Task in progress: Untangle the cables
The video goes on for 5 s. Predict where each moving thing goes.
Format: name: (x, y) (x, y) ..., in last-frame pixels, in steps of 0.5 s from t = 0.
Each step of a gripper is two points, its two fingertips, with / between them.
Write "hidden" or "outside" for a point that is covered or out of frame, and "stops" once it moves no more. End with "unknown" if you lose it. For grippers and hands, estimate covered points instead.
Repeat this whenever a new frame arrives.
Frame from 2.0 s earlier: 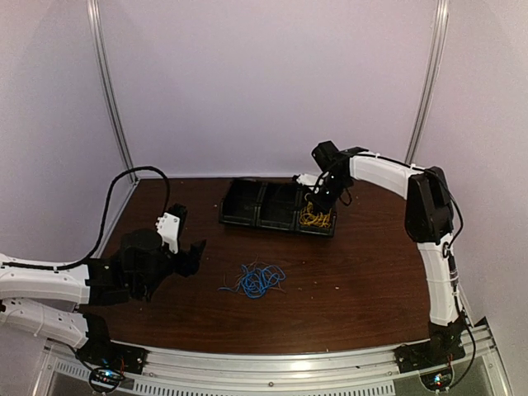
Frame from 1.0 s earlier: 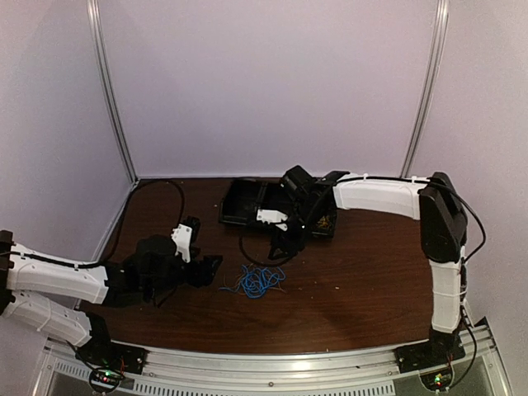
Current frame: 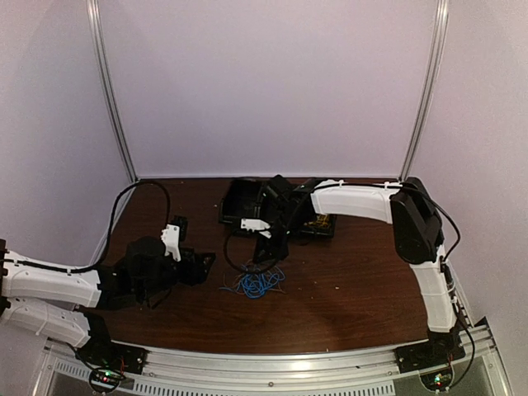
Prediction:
grey cable: (257, 274) (246, 244) (245, 223) (253, 166) (249, 183) (245, 185) (245, 185) (258, 141) (293, 117) (278, 156) (277, 185)
grey cable: (258, 280) (250, 254) (249, 244) (250, 229) (258, 242) (254, 250) (255, 254) (258, 257) (260, 288) stops
blue cable: (261, 279) (248, 255) (254, 248) (258, 218) (257, 235) (255, 242) (258, 243) (250, 261) (242, 279) (243, 283) (243, 284)
blue cable: (255, 284) (250, 261) (251, 257) (246, 264) (241, 287) stops
robot's left gripper: (194, 251)/(214, 255) (214, 240)/(233, 250) (246, 238)/(260, 243) (231, 255)/(245, 258) (202, 246)/(217, 250) (216, 236)/(227, 246) (239, 232)/(249, 241) (241, 251)/(241, 251) (226, 282)/(226, 282) (210, 257)/(224, 264) (190, 253)/(204, 258)
robot's right gripper: (255, 262)/(255, 262) (246, 226)/(246, 226) (245, 212)/(245, 212) (273, 110)/(273, 110) (262, 141)/(262, 141) (259, 141)/(259, 141) (258, 141)/(258, 141) (269, 113)/(269, 113) (316, 53)/(316, 53) (290, 117)/(290, 117) (286, 150)/(286, 150)

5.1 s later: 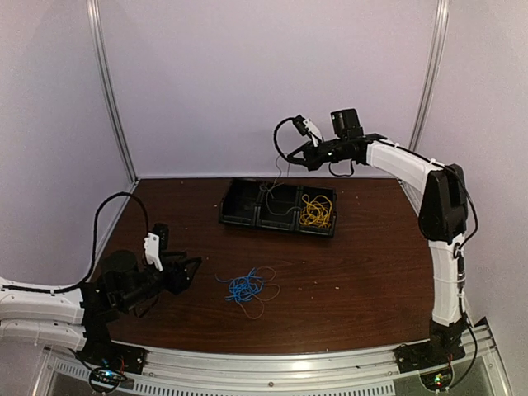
grey cable: (279, 192) (280, 196) (281, 204) (279, 209) stops
grey cable: (261, 291) (261, 291) (261, 291) (261, 291) (261, 291) (261, 291) hidden hidden hidden (237, 235) (245, 229)
robot's left gripper: (186, 254)/(200, 259) (184, 255)/(199, 261) (187, 260)/(202, 266) (187, 260)/(202, 266) (190, 261)/(204, 266) (205, 268)/(218, 275) (209, 274)/(223, 281) (207, 267)/(221, 273) (213, 271)/(225, 279) (232, 232)/(242, 249) (260, 248)/(263, 252)
robot's right gripper: (289, 158)/(289, 158) (291, 165)/(291, 165) (289, 180)/(289, 180) (277, 201)/(278, 200) (282, 195)/(290, 187) (283, 231)/(286, 222) (268, 314)/(263, 299) (254, 324)/(250, 309) (242, 313)/(242, 313) (225, 202)/(225, 202) (224, 186)/(224, 186)

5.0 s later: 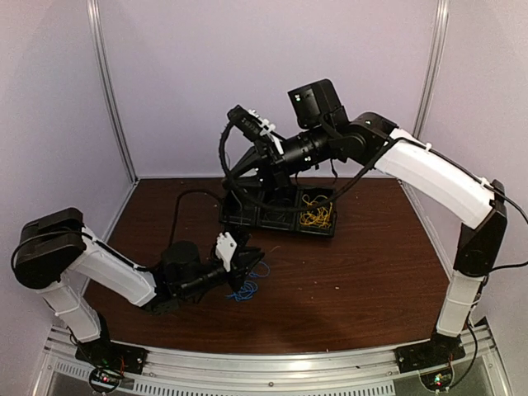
grey cable: (246, 229) (275, 149) (291, 142) (284, 156) (282, 165) (282, 155) (279, 165) (282, 189) (282, 201) (282, 208) (281, 211)
blue cable: (252, 276) (245, 278) (242, 279) stops
robot's left gripper: (260, 250)/(264, 254) (250, 268)/(253, 271) (244, 264)/(254, 273) (227, 243)/(245, 256) (209, 248)/(226, 259) (208, 253)/(226, 264) (208, 255)/(226, 265) (206, 255)/(224, 265) (208, 259)/(226, 270) stops
robot's right gripper: (225, 184)/(225, 184) (273, 69)/(273, 69) (281, 76)/(281, 76) (269, 107)/(269, 107) (271, 124)/(271, 124) (272, 106)/(272, 106) (267, 119)/(267, 119) (277, 158)/(277, 158) (278, 184)/(278, 184) (276, 198)/(276, 198) (272, 207)/(272, 207)

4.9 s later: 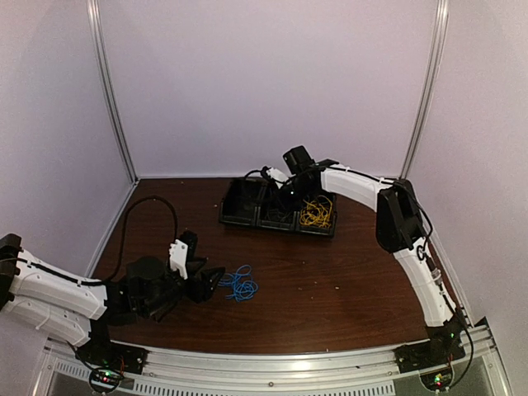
grey cable: (278, 210) (279, 213) (284, 220) (289, 225) (290, 226) stops
grey cable: (281, 210) (282, 213) (288, 217) (295, 218) (296, 219) stops
yellow cable bundle: (316, 212) (317, 213) (323, 216) (328, 217) stops
black three-compartment bin: (278, 207) (279, 208) (285, 213) (290, 218) (292, 219) stops
robot's left gripper: (207, 260)/(224, 269) (206, 261)/(223, 270) (205, 263)/(223, 272) (205, 263)/(223, 272) (213, 262)/(231, 272) stops
robot's right gripper: (272, 206)/(272, 206) (272, 218)/(272, 218) (281, 231)/(283, 229) (286, 208)/(295, 200) (293, 200)/(303, 189) (325, 214)/(330, 204) (323, 223)/(327, 214) (323, 214)/(323, 214) (298, 199)/(298, 199) (292, 216)/(296, 211) (280, 210)/(286, 199)

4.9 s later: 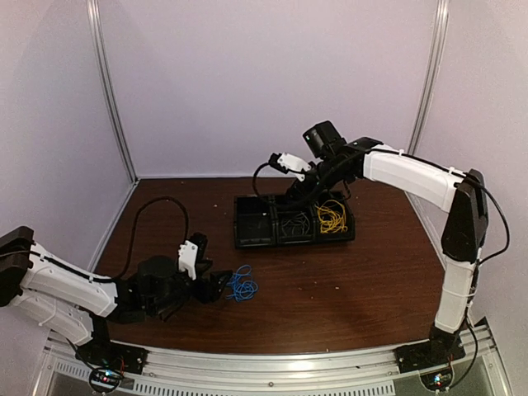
blue cable: (238, 280) (238, 280) (238, 280) (238, 273) (225, 241) (245, 190) (270, 137) (264, 159) (243, 172) (249, 187) (252, 205)
robot's left gripper: (212, 262)/(231, 272) (211, 270)/(224, 274) (208, 277)/(221, 280) (208, 272)/(222, 277) (225, 248)/(239, 256) (234, 255)/(239, 257) (232, 258)/(232, 258) (222, 243)/(232, 247) (194, 243)/(208, 248) (173, 251)/(189, 255) (175, 258)/(192, 261)
robot's right gripper: (285, 203)/(293, 192) (258, 265)/(260, 254) (251, 280)/(252, 270) (248, 272)/(248, 272) (229, 226)/(229, 226) (243, 174)/(243, 174) (292, 97)/(292, 97) (279, 130)/(279, 130) (263, 151)/(263, 151) (261, 172)/(261, 172) (262, 189)/(262, 189)

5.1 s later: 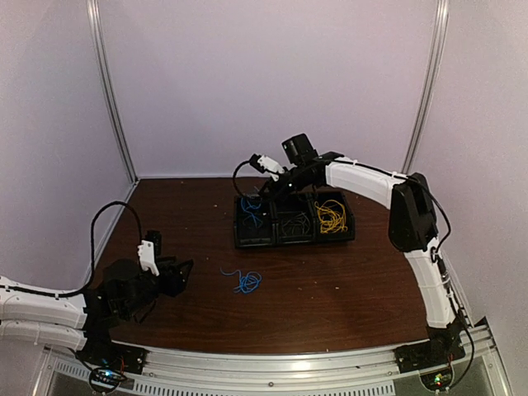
blue cable: (252, 209) (248, 216) (247, 220) (248, 221) (248, 221) (248, 221) (248, 221) hidden hidden hidden (248, 221)
blue cable: (246, 281) (246, 281) (246, 281) (246, 281) (246, 281) (245, 282) (238, 287) (225, 294) (224, 294) (225, 274) (229, 237)
robot's left gripper: (175, 258)/(192, 262) (175, 257)/(192, 260) (178, 260)/(194, 264) (182, 263)/(199, 267) (220, 281)/(232, 288) (236, 282)/(244, 288) (230, 298)/(230, 298) (214, 302)/(214, 302) (212, 303)/(213, 303) (212, 302)/(212, 302) (213, 276)/(213, 276)
robot's right gripper: (260, 195)/(260, 195) (254, 218)/(254, 218) (252, 227)/(253, 226) (258, 220)/(266, 210) (266, 235)/(271, 224) (262, 243)/(266, 233) (252, 258)/(255, 250) (223, 279)/(228, 273) (216, 286)/(221, 282) (213, 288)/(213, 288) (249, 192)/(249, 192)

